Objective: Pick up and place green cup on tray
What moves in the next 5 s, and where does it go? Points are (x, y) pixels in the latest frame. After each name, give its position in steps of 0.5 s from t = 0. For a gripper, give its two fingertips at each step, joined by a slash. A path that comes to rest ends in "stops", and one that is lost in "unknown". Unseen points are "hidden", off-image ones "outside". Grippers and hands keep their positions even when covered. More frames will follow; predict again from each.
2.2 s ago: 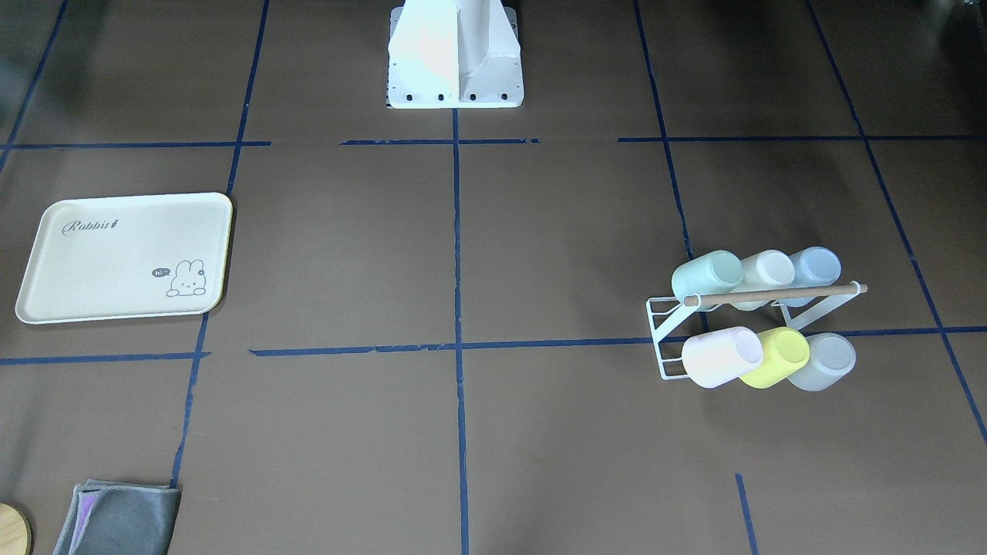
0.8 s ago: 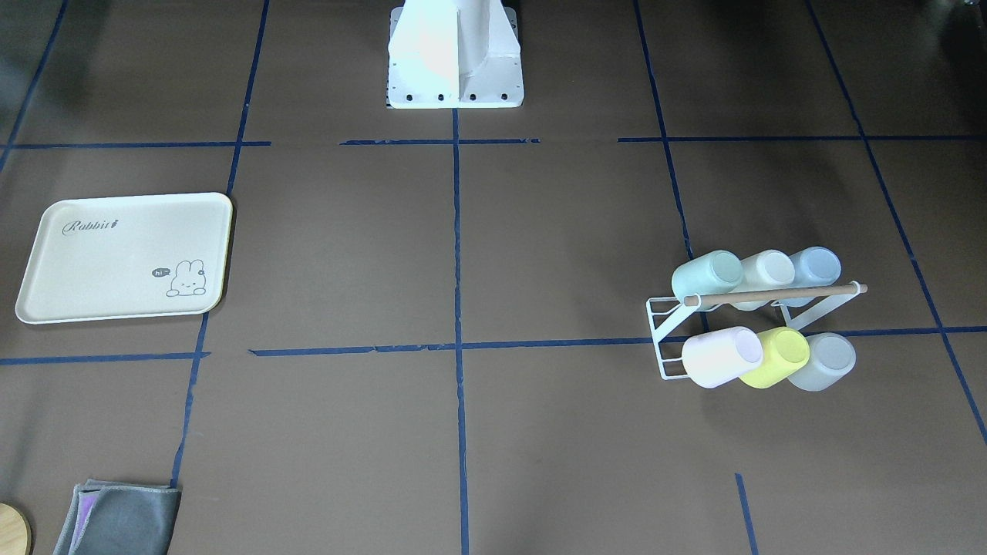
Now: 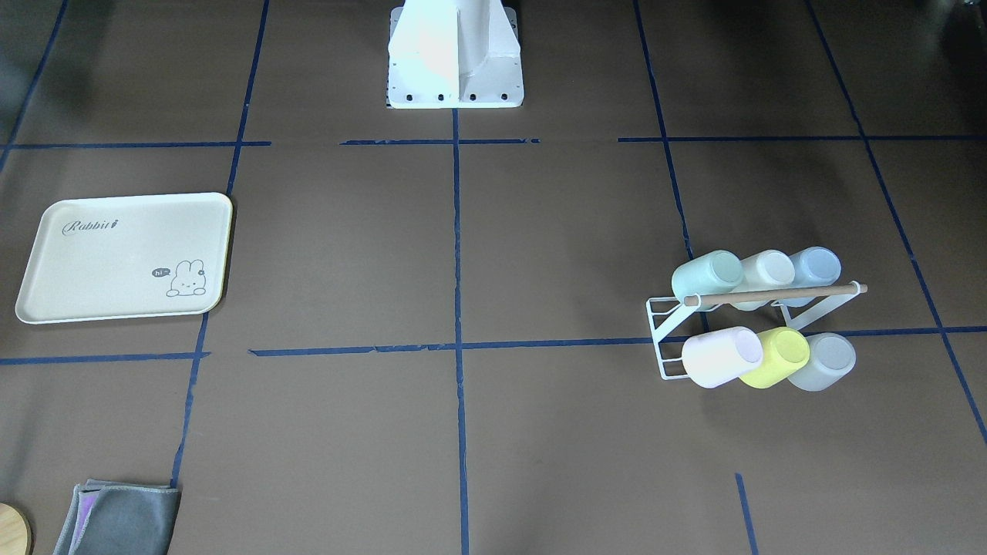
robot's right gripper: outside outside outside (33, 247)/outside (54, 245)/outside (54, 245)/(1, 245) (53, 247)/(11, 246) (51, 247)/(16, 246) (41, 248)/(33, 248) (47, 245)/(43, 245) (30, 226)/(27, 227)

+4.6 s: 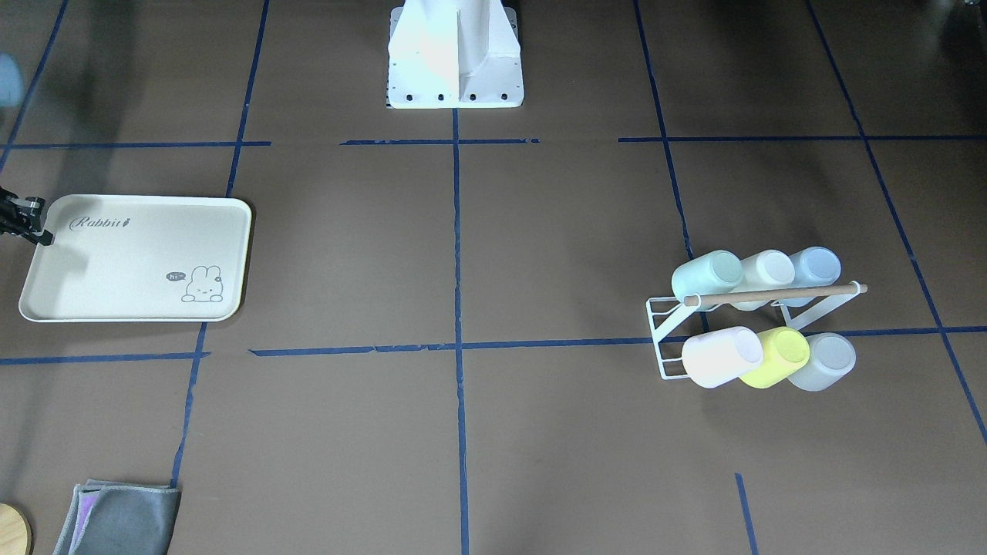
white rabbit tray: (137, 257) (144, 254) (157, 250) (300, 264) (372, 252) (439, 237) (460, 240) stops
robot's left gripper: outside outside outside outside outside outside outside outside outside outside (985, 166)/(898, 145)
robot's right gripper: (48, 241)/(44, 242) (26, 222)/(23, 222) (54, 230)/(52, 231) (198, 238)/(196, 239) (333, 224)/(330, 224) (372, 216)/(369, 217) (373, 218)/(369, 219) (385, 215)/(351, 223) (365, 209)/(317, 216) (308, 215)/(254, 216) (224, 230)/(159, 229)

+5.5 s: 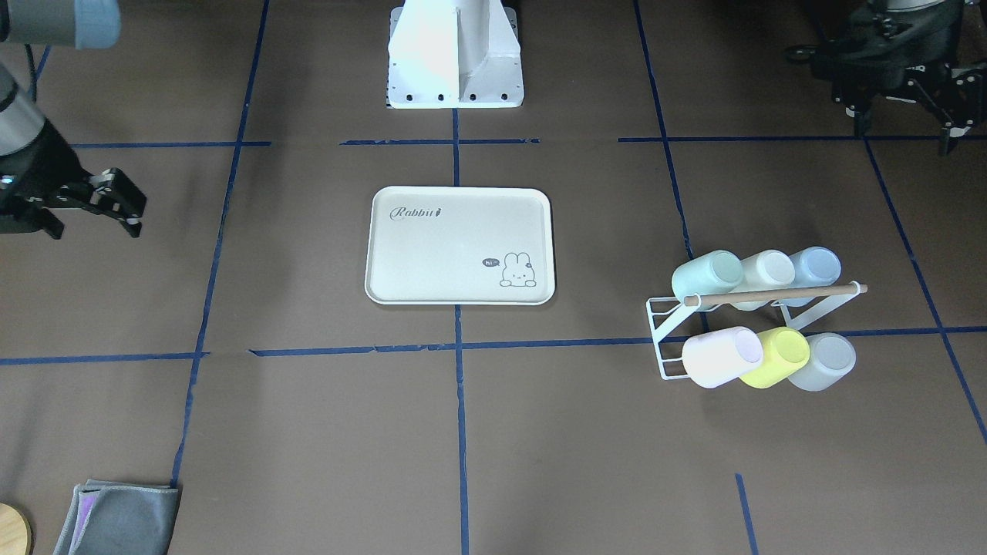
robot's left gripper: (942, 151)/(866, 134) (881, 149)/(837, 130) (761, 176)/(767, 149) (697, 218)/(729, 184) (680, 230)/(716, 195) (670, 246)/(709, 211) (664, 267)/(704, 233) (678, 285)/(716, 250) (688, 293)/(725, 259) (694, 300)/(730, 265) (698, 300)/(732, 267)
robot's right gripper: (134, 232)/(62, 234) (80, 231)/(4, 233) (68, 224)/outside stops

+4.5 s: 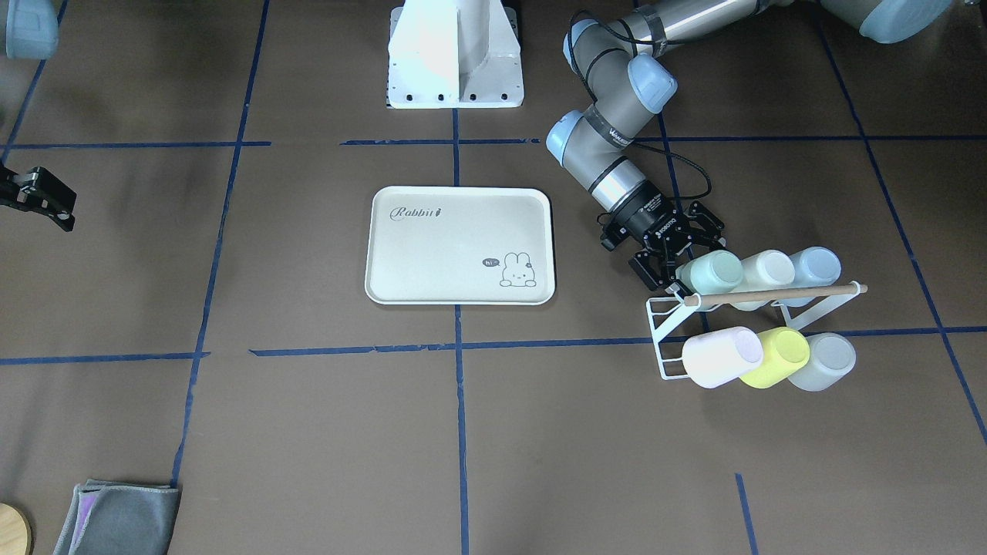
pale green cup: (708, 276) (709, 276) (713, 277) (716, 279) (718, 277) (718, 273) (725, 265) (742, 249) (737, 228) (724, 204) (698, 190)
robot's left gripper: (694, 300)/(730, 265) (698, 300)/(732, 267) (703, 301)/(733, 271) (708, 301)/(734, 275) (709, 299)/(736, 273) (710, 295)/(737, 269) (712, 289)/(741, 264) (729, 269)/(759, 243) (760, 237)/(790, 212) (746, 206)/(761, 192) (702, 206)/(697, 196)

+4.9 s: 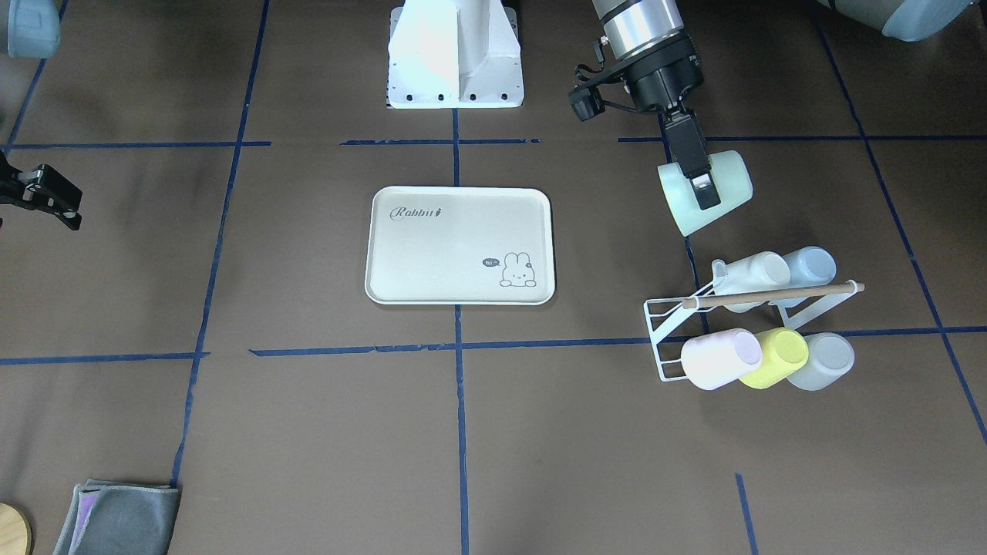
pale green cup: (705, 191) (671, 183) (637, 175) (599, 168) (556, 161) (513, 155) (487, 172) (470, 200) (459, 219) (459, 225) (458, 232)
robot's left gripper: (710, 206)/(708, 196) (678, 196)/(660, 186) (647, 187)/(620, 179) (612, 177)/(578, 169) (575, 159)/(538, 150) (526, 167)/(489, 152) (491, 190)/(461, 170) (470, 223)/(442, 200) (470, 253)/(444, 230) stops
robot's right gripper: (76, 224)/(3, 228) (75, 224)/(3, 228) (76, 224)/(2, 228) (75, 224)/(2, 228) (72, 224)/outside (66, 225)/outside (62, 227)/outside (54, 230)/outside stops

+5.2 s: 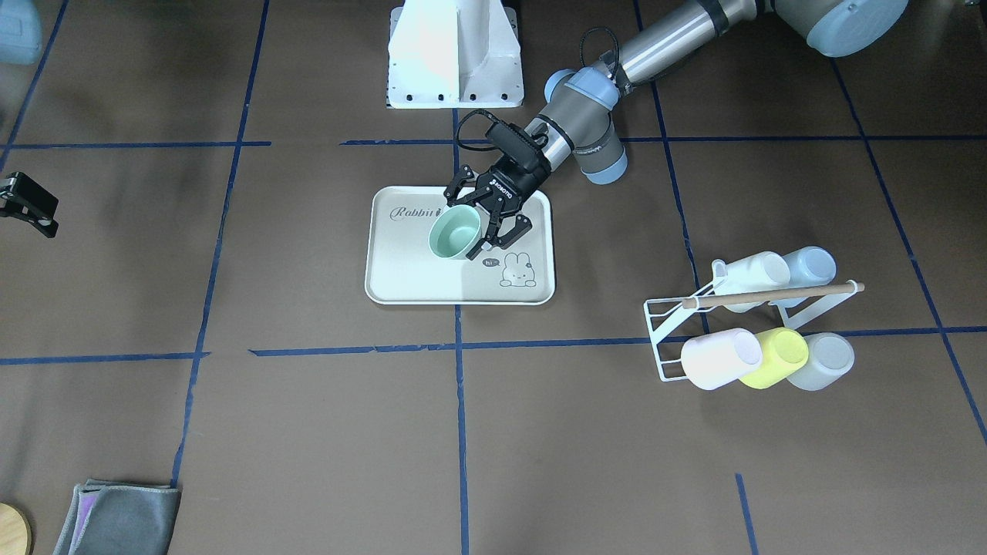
pale green cup: (458, 234) (459, 252) (456, 257) (452, 259) stops
robot's left gripper: (464, 256)/(438, 231) (471, 263)/(439, 235) (474, 263)/(435, 229) (453, 241)/(412, 205) (458, 230)/(410, 196) (536, 275)/(476, 236) (764, 301)/(684, 265) (985, 278)/(907, 258) outside outside outside
robot's right gripper: (52, 232)/outside (52, 232)/outside (51, 232)/outside (51, 232)/outside (50, 231)/outside (46, 231)/outside (41, 230)/outside (24, 229)/outside outside outside outside

